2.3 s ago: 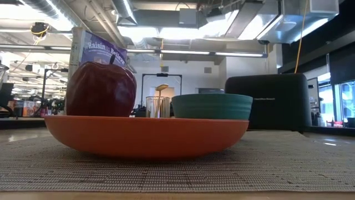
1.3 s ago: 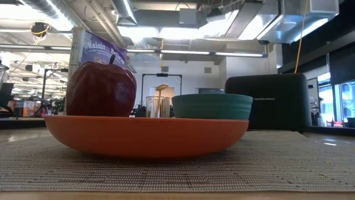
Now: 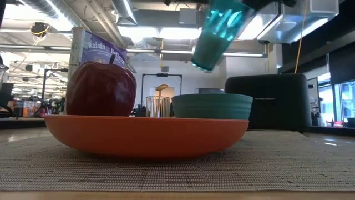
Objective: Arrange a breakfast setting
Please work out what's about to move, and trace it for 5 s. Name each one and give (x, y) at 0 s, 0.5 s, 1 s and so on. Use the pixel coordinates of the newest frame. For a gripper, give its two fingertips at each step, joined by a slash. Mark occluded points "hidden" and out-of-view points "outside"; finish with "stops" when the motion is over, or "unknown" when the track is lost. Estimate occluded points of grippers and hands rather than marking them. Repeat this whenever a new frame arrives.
translucent teal cup: (217, 32) (209, 31) (208, 31) (186, 26) (162, 29) (155, 71) (154, 88) (153, 92) stops
robot's left gripper: outside (200, 4)/outside (199, 5)/outside (191, 13)/(198, 5) (161, 2)/outside outside outside outside outside (163, 10)/(170, 3) (168, 53)/(174, 49)
robot's right gripper: (241, 21)/(241, 21) (231, 23)/(231, 23) (224, 15)/(224, 16) (205, 1)/(205, 1) outside (161, 47)/(162, 47) (161, 69)/(161, 69) (157, 66)/(164, 71) (175, 6)/(180, 18) outside/(222, 0) (237, 11)/(238, 25)

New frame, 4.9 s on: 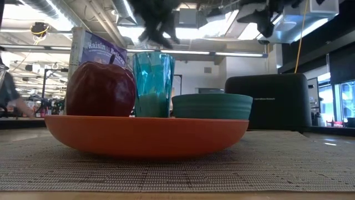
robot's left gripper: (173, 43)/(179, 39) (153, 72)/(159, 69) (160, 79)/(165, 75) (162, 79)/(166, 76) (165, 87)/(169, 82) (167, 84)/(169, 82) (169, 82)/(169, 81) (175, 53)/(175, 53) outside outside outside
robot's right gripper: (238, 4)/(237, 19) (227, 17)/(230, 30) (219, 25)/(224, 37) (219, 23)/(223, 35) (218, 19)/(222, 32) (218, 20)/(222, 33) (218, 19)/(222, 33) (218, 19)/(222, 32) outside outside outside

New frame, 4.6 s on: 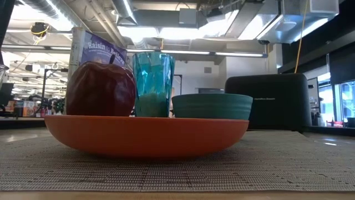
gold spoon: hidden hidden hidden hidden hidden hidden (248, 23) (275, 42) (302, 59) (315, 92) (310, 124)
robot's left gripper: outside outside outside outside outside outside outside outside (212, 5)/outside (189, 19)/(193, 11) (176, 35)/(178, 30)
robot's right gripper: outside outside outside outside outside outside (234, 32)/(234, 32) (261, 51)/(261, 51) (281, 74)/(282, 74) (295, 108)/(295, 108) (288, 142)/(293, 143)

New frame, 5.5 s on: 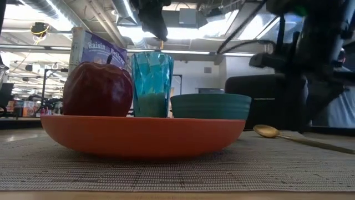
robot's left gripper: (166, 39)/(167, 35) outside outside outside outside outside (94, 17)/(94, 17) (81, 12)/(81, 12) (81, 27)/(81, 27) (82, 41)/(82, 41) (83, 42)/(83, 42)
robot's right gripper: (284, 124)/(301, 127) (247, 34)/(253, 42) outside outside outside outside (290, 18)/(290, 18) (285, 37)/(285, 37) (285, 33)/(285, 33) (283, 39)/(283, 39) (283, 49)/(283, 49)

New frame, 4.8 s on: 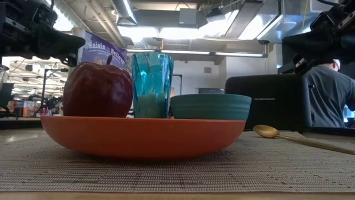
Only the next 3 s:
robot's right gripper: (283, 42)/(283, 42) (283, 50)/(283, 50) stops

